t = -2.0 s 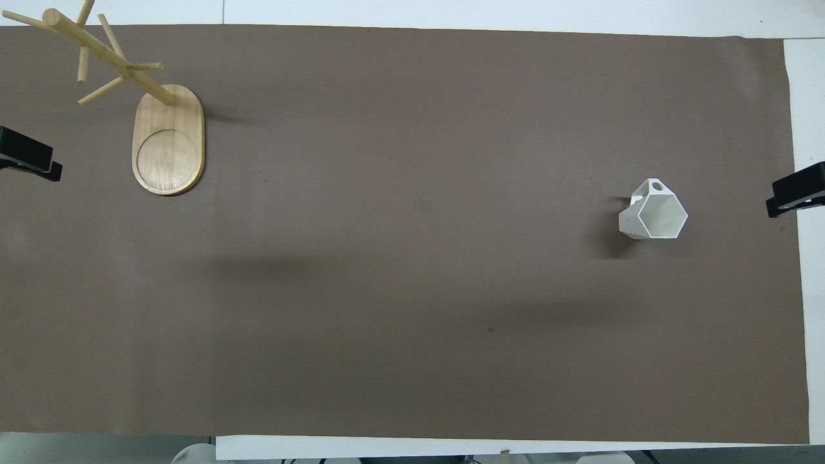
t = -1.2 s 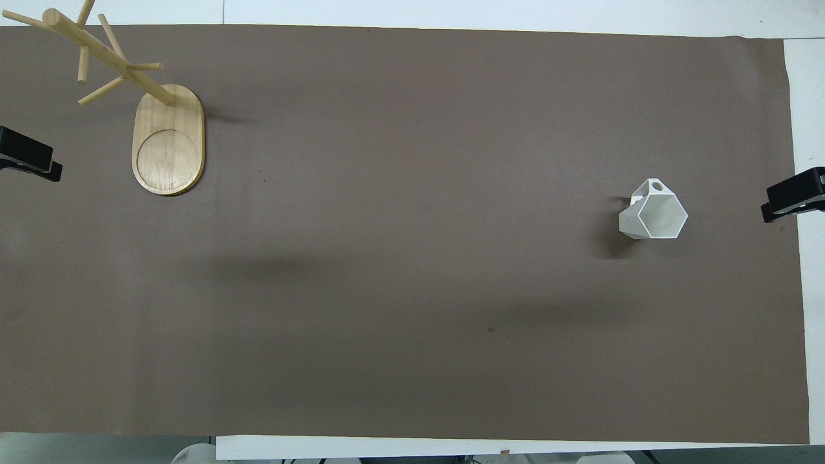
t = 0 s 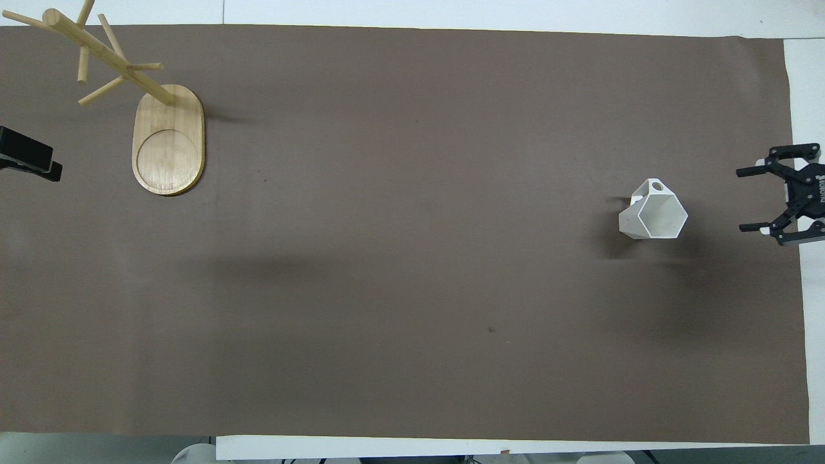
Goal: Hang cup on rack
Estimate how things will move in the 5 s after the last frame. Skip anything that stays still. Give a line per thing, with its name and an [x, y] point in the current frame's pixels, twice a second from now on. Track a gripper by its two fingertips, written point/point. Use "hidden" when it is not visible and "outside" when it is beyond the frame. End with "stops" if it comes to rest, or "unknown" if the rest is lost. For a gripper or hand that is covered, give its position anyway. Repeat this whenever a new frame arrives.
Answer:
white hexagonal cup: [654, 211] [654, 211] [653, 211] [651, 210] [650, 210] [649, 214] [637, 218] [572, 189] [483, 167] [419, 165] [394, 166]
robot's left gripper: [50, 172]/outside [50, 172]/outside [52, 172]/outside [51, 172]/outside [52, 172]/outside [56, 177]/outside [57, 180]/outside [63, 172]/outside [240, 182]/[172, 196] [381, 193]/[323, 218] [398, 164]/[348, 189]
robot's right gripper: [739, 173]/[742, 224] [676, 190]/[678, 236] [658, 189]/[661, 234] [647, 190]/[651, 235] [638, 197]/[643, 242] [639, 201]/[643, 247] [616, 208]/[620, 245] [564, 183]/[570, 220] [461, 157]/[462, 196] [405, 153]/[402, 192] [382, 155]/[378, 196]

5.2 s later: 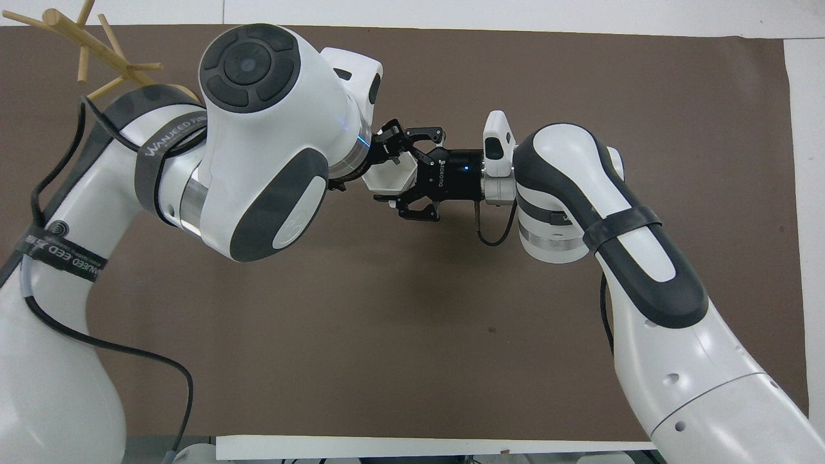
white hexagonal cup: [391, 166] [393, 161] [394, 159] [384, 146] [266, 82] [241, 82] [228, 77] [197, 79] [178, 84] [168, 83] [163, 85]
robot's left gripper: [389, 156]/[341, 182] [372, 165]/[353, 175] [365, 168]/[363, 169] [356, 153]/[353, 155] [233, 97]/[231, 99] [221, 102]/[220, 105] [210, 95]/[210, 97] [181, 97]/[180, 99] [157, 102]/[156, 104] [146, 99]/[142, 110] [109, 91]/[97, 136]
robot's right gripper: [382, 152]/[378, 194] [385, 150]/[381, 191] [385, 148]/[380, 189] [410, 140]/[408, 193] [548, 144]/[554, 197] [672, 168]/[668, 217] [770, 161]/[733, 200] outside/[787, 201] outside/[779, 210] outside/[776, 212] outside/[774, 212]

